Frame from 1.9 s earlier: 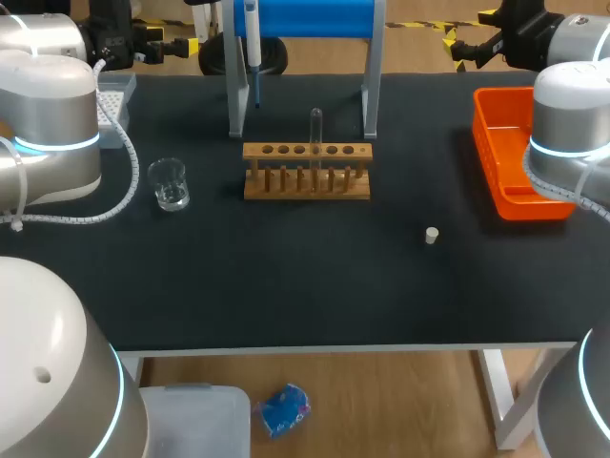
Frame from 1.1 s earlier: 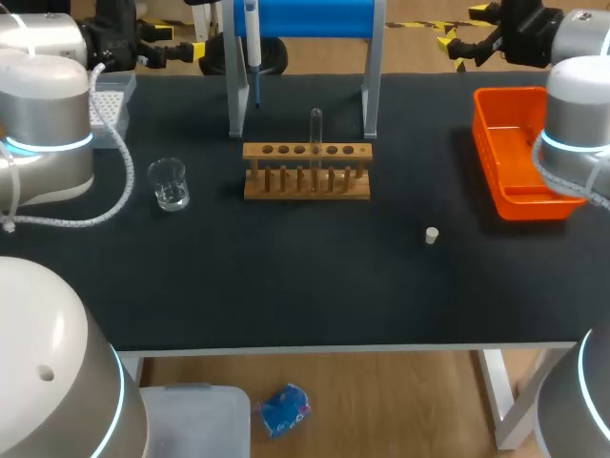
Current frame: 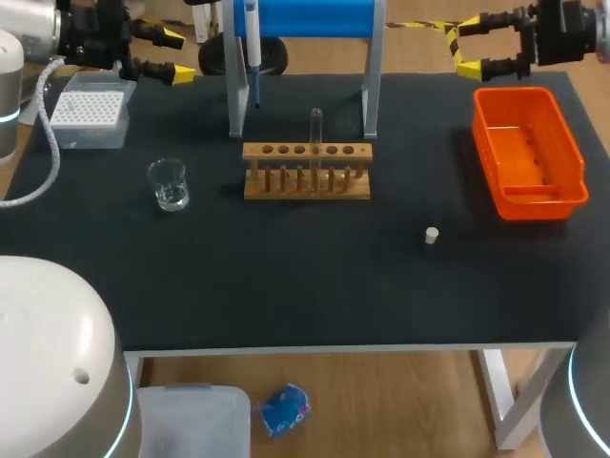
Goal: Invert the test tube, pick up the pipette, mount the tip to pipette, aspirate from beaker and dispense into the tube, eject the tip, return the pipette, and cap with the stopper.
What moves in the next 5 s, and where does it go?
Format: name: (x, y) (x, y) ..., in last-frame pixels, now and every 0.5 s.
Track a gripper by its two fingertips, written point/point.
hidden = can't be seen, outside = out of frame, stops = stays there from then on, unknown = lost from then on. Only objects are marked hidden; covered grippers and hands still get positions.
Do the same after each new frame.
robot's left gripper: (185, 44)/(194, 71) (198, 62)/(206, 93) (202, 75)/(212, 107) (210, 89)/(220, 120) (224, 102)/(235, 133) stops
robot's right gripper: (454, 68)/(454, 34) (443, 96)/(438, 60) (427, 127)/(428, 90) (422, 137)/(422, 101) (390, 159)/(389, 124) (386, 159)/(385, 125) (352, 159)/(354, 124) (326, 148)/(327, 114) (307, 148)/(307, 118) (301, 138)/(301, 125) (301, 135)/(301, 127)

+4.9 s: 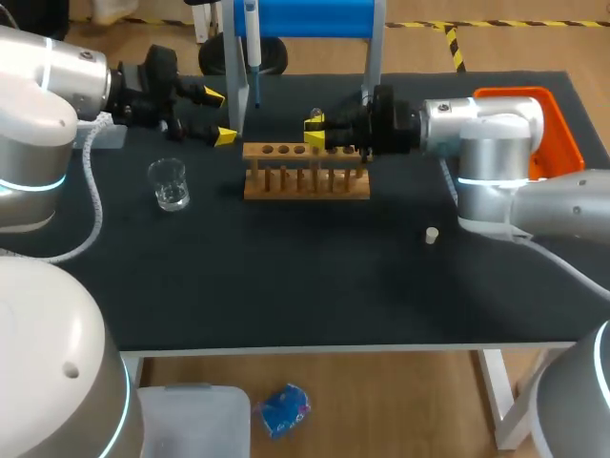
clear glass test tube: (315, 151) (316, 148) (316, 143) (317, 138) (320, 130) (325, 128) (330, 126) (335, 125) (342, 131) stops
robot's left gripper: (224, 102)/(235, 133) (224, 102)/(235, 133) (224, 102)/(235, 133) (224, 102)/(235, 133) (224, 102)/(235, 133) (224, 102)/(235, 133) (224, 102)/(235, 133) (232, 97)/(241, 133) (237, 104)/(247, 151) (244, 103)/(249, 157) (246, 107)/(249, 158)
robot's right gripper: (301, 135)/(301, 128) (303, 131)/(302, 124) (303, 127)/(302, 120) (303, 120)/(303, 112) (307, 110)/(307, 102) (311, 93)/(310, 86) (319, 94)/(318, 92) (322, 96)/(320, 95) (327, 93)/(326, 98) stops

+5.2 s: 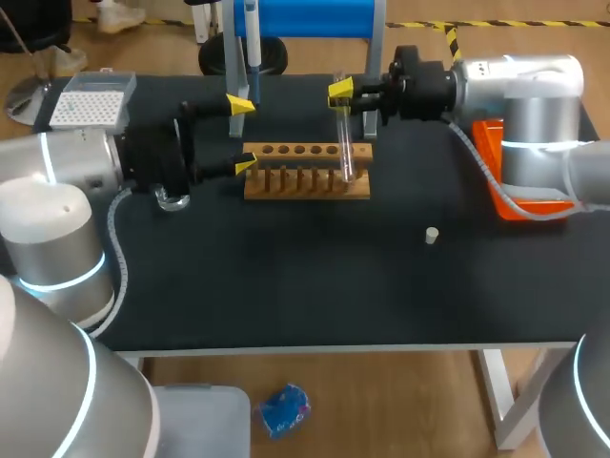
clear glass test tube: (344, 128) (328, 134) (315, 133) (303, 132) (298, 136) (298, 140) (296, 140) (282, 136) (269, 133) (267, 120) (274, 116)
robot's left gripper: (253, 110)/(255, 156) (272, 143)/(270, 171) (296, 149)/(292, 180) (314, 150)/(307, 180) (313, 151)/(307, 175) (311, 157)/(307, 171) (308, 159)/(307, 166) (296, 149)/(294, 159) (284, 141)/(282, 151) (286, 118)/(285, 131) (284, 101)/(283, 113)
robot's right gripper: (325, 92)/(325, 100) (310, 98)/(309, 106) (298, 98)/(297, 106) (284, 98)/(283, 105) (280, 103)/(279, 110) (280, 106)/(280, 114) (281, 105)/(279, 117) (307, 91)/(303, 113) (318, 98)/(316, 99) (333, 116)/(333, 97) (342, 129)/(341, 100)

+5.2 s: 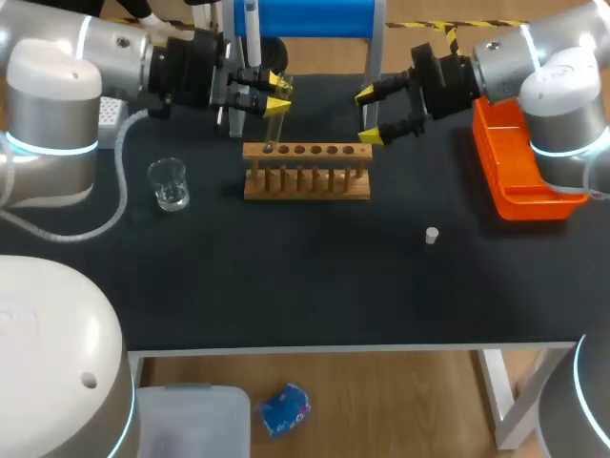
clear glass test tube: (277, 114) (290, 105) (300, 103) (307, 103) (312, 107) (317, 110) (319, 112) (319, 114) (319, 117) (319, 122) (318, 129)
robot's left gripper: (291, 92)/(290, 103) (307, 83)/(306, 93) (308, 79)/(307, 89) (323, 80)/(321, 89) (330, 84)/(329, 93) (331, 89)/(330, 97) (331, 89)/(331, 98) (330, 91)/(330, 100) (331, 96)/(330, 105) (329, 100)/(329, 108) (329, 107)/(328, 115)
robot's right gripper: (356, 138)/(353, 105) (374, 152)/(367, 118) (376, 156)/(368, 122) (369, 174)/(359, 139) (362, 176)/(352, 143) stops

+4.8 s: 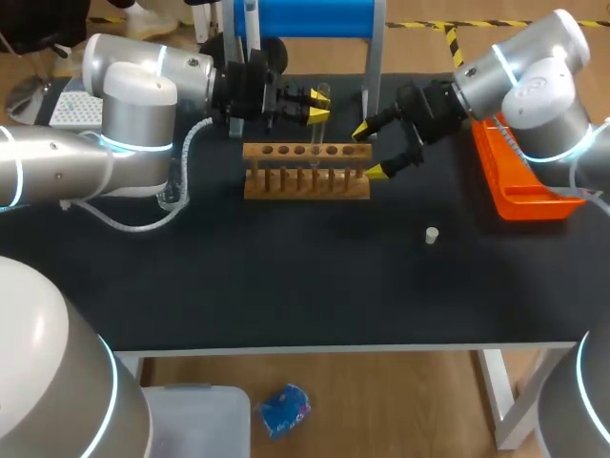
clear glass test tube: (318, 127) (317, 133) (316, 138) (316, 143) stops
robot's left gripper: (329, 104)/(329, 112) (326, 112)/(326, 120) (323, 117)/(323, 124) (322, 113)/(322, 129) (281, 87)/(290, 117) (253, 86)/(270, 118) (238, 77)/(263, 105) (192, 74)/(226, 98) (174, 71)/(212, 91) (116, 80)/(152, 98) (91, 87)/(122, 105)
robot's right gripper: (362, 176)/(352, 143) (362, 176)/(352, 143) (362, 176)/(352, 143) (362, 176)/(352, 143) (362, 176)/(352, 143) (362, 176)/(352, 143) (366, 174)/(355, 141) (376, 189)/(365, 154) (375, 203)/(362, 166) (378, 233)/(364, 192) (379, 259)/(368, 216)

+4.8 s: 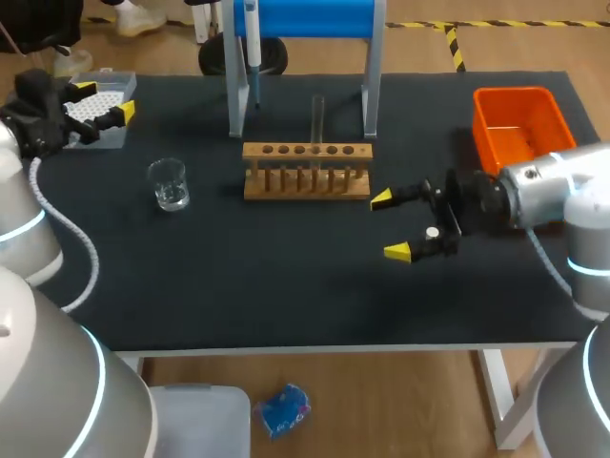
robot's left gripper: (98, 87)/(131, 104) (88, 85)/(120, 103) (72, 92)/(107, 108) (55, 97)/(89, 108) (53, 94)/(86, 107) (48, 96)/(83, 109) (47, 99)/(81, 110) (59, 101)/(76, 107) (65, 101)/(79, 106) (69, 102)/(77, 105) (72, 103)/(77, 104)

